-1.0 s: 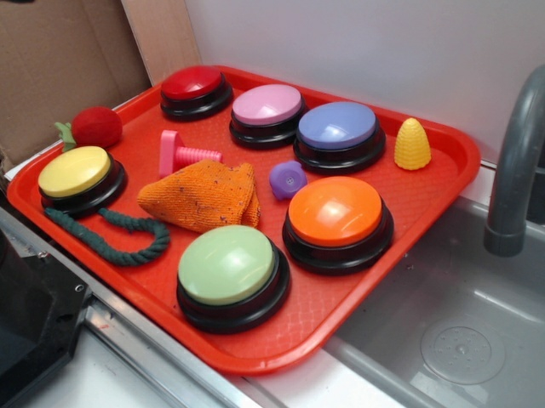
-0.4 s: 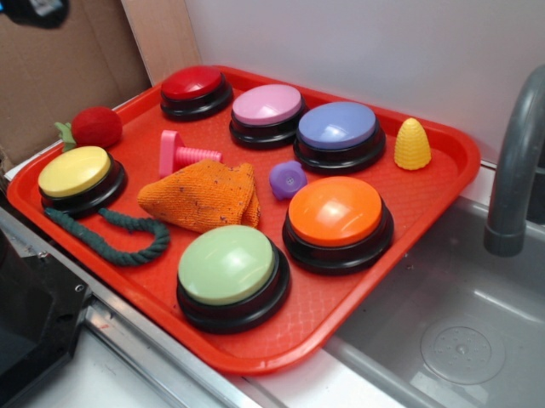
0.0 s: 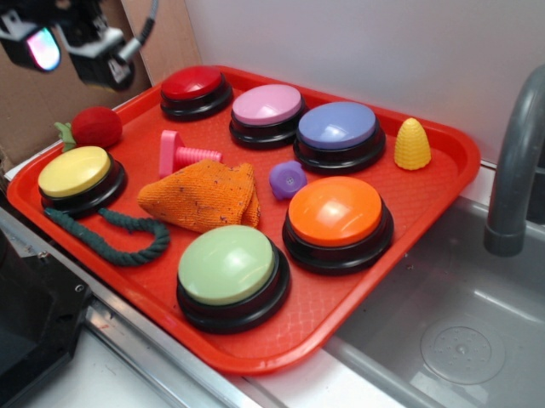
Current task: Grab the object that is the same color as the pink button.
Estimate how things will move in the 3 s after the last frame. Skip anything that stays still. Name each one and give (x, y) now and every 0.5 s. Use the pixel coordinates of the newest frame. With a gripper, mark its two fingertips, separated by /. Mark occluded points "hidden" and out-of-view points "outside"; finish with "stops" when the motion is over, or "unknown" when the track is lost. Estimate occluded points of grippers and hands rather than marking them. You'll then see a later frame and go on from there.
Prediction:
pink toy bolt: (185, 156) (185, 156) (189, 153) (199, 147) (189, 132) (163, 99) (145, 66)
robot's right gripper: (53, 68)/(111, 80) (112, 126)/(169, 139) (160, 152)/(213, 164) (179, 151)/(218, 159) (180, 154)/(205, 159) (147, 116)/(174, 118) (115, 70)/(143, 68)

